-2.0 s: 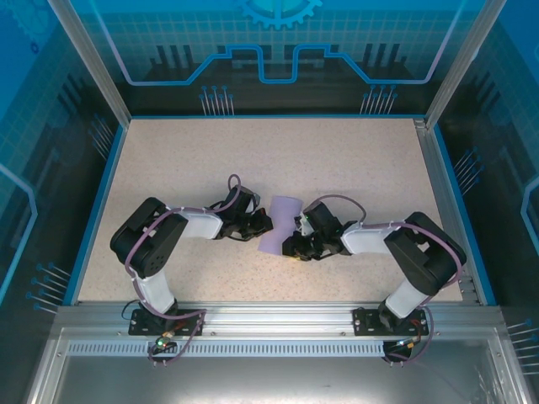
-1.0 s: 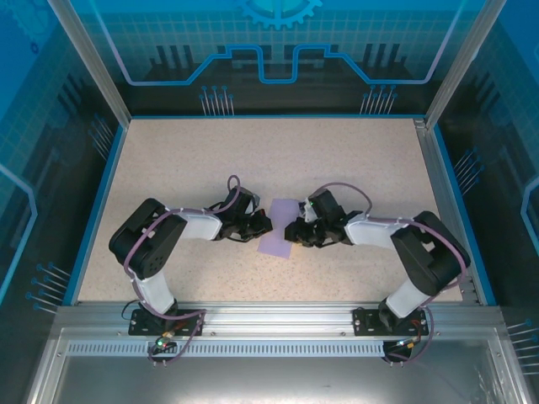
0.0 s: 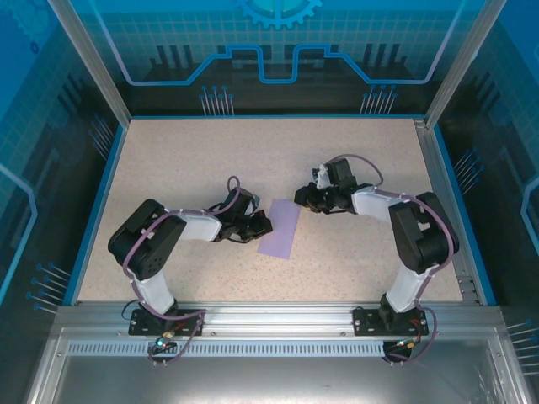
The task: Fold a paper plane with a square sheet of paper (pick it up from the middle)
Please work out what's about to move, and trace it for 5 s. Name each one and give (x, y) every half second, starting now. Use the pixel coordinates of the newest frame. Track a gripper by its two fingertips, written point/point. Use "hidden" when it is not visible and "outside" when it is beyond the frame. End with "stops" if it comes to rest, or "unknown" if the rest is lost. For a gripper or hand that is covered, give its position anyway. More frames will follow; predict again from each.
robot's left gripper: (271, 231)/(271, 230) (271, 231)/(271, 231) (272, 235)/(272, 235) (271, 235)/(274, 233) (261, 235)/(270, 231) (262, 241)/(272, 236) (262, 244)/(273, 238) (267, 241)/(278, 235) (265, 242)/(278, 236) (268, 241)/(280, 235) (273, 239)/(284, 232)
robot's right gripper: (294, 201)/(298, 203) (292, 206)/(296, 208) (293, 198)/(299, 201) (295, 229)/(303, 231) (292, 243)/(300, 245) stops

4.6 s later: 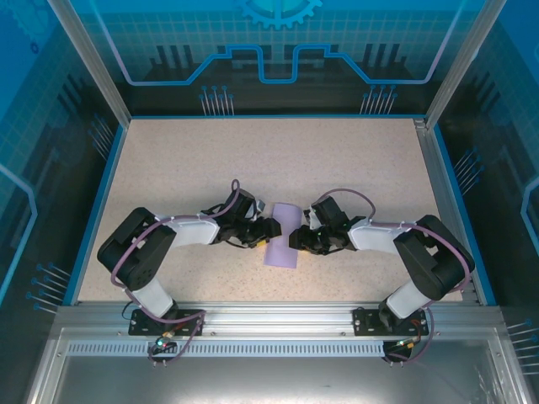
robot's left gripper: (269, 240)/(281, 235) (274, 237)/(284, 230) (276, 233)/(284, 227) (282, 246)/(287, 243) (282, 243)/(285, 241) (281, 242)/(284, 240) (281, 243)/(284, 241) (281, 243)/(283, 241) (280, 244)/(282, 242) (276, 243)/(283, 238) (266, 242)/(274, 238)
robot's right gripper: (290, 245)/(298, 247) (290, 244)/(298, 247) (290, 243)/(299, 247) (293, 238)/(305, 240) (286, 263)/(305, 253) (282, 259)/(308, 241) (279, 264)/(297, 249) (266, 265)/(284, 250) (272, 259)/(279, 254) (280, 257)/(281, 257) (289, 251)/(289, 251)

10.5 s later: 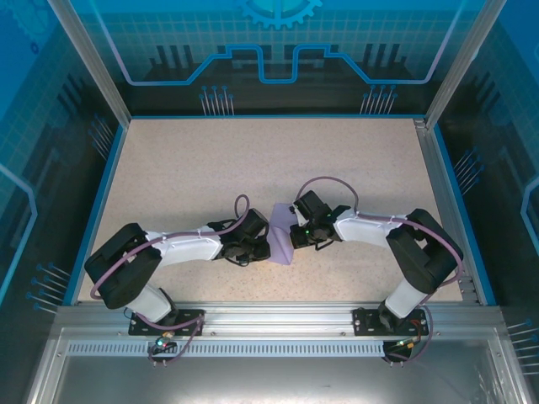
robot's left gripper: (263, 254)/(266, 254) (264, 249)/(268, 249) (276, 235)/(278, 234) (280, 238)/(282, 236) stops
robot's right gripper: (295, 240)/(295, 240) (293, 240)/(293, 240) (293, 240)/(293, 240) (293, 240)/(293, 240) (291, 237)/(299, 235) (286, 247)/(287, 247) (280, 253)/(280, 253) (283, 256)/(283, 256) (288, 259)/(289, 259) (294, 264)/(295, 264) (285, 254)/(287, 255)

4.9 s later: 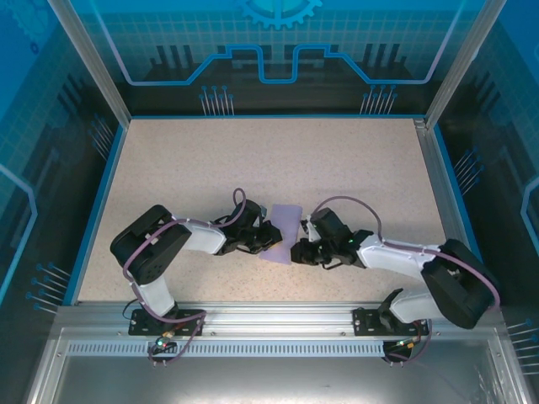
robot's left gripper: (279, 241)/(281, 239) (279, 241)/(281, 239) (279, 237)/(284, 235) (277, 239)/(281, 237) (279, 237)/(282, 235) (280, 237)/(283, 235) (275, 232)/(278, 230) (266, 225)/(270, 223) (280, 229)/(284, 227) stops

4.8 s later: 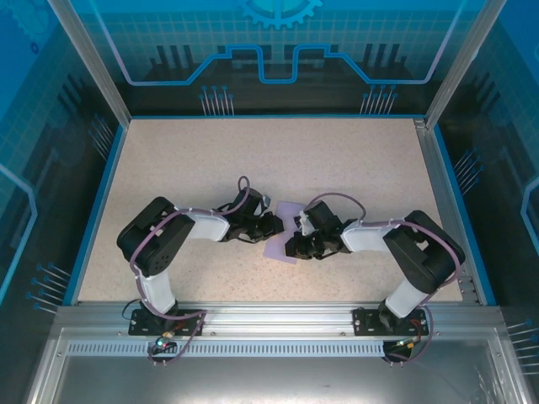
purple paper sheet: (286, 232) (286, 232) (286, 232) (286, 231) (286, 231) (286, 233) (284, 232) (282, 230) (296, 219) (314, 206) (323, 202)
robot's left gripper: (279, 231)/(283, 230) (278, 231)/(281, 230) (277, 230)/(282, 228) (277, 223)/(284, 220) (277, 227)/(282, 225) (277, 233)/(282, 230) (277, 233)/(282, 231) (277, 227)/(283, 224) (266, 226)/(273, 223) (254, 229)/(263, 224) (241, 231)/(253, 224)
robot's right gripper: (285, 254)/(287, 254) (294, 264)/(296, 264) (304, 249)/(313, 252) (298, 244)/(308, 248) (292, 239)/(302, 243) (291, 239)/(300, 243) (287, 236)/(294, 240) (287, 237)/(292, 240) (287, 232)/(288, 232) (307, 216)/(308, 216) (335, 209)/(336, 209)

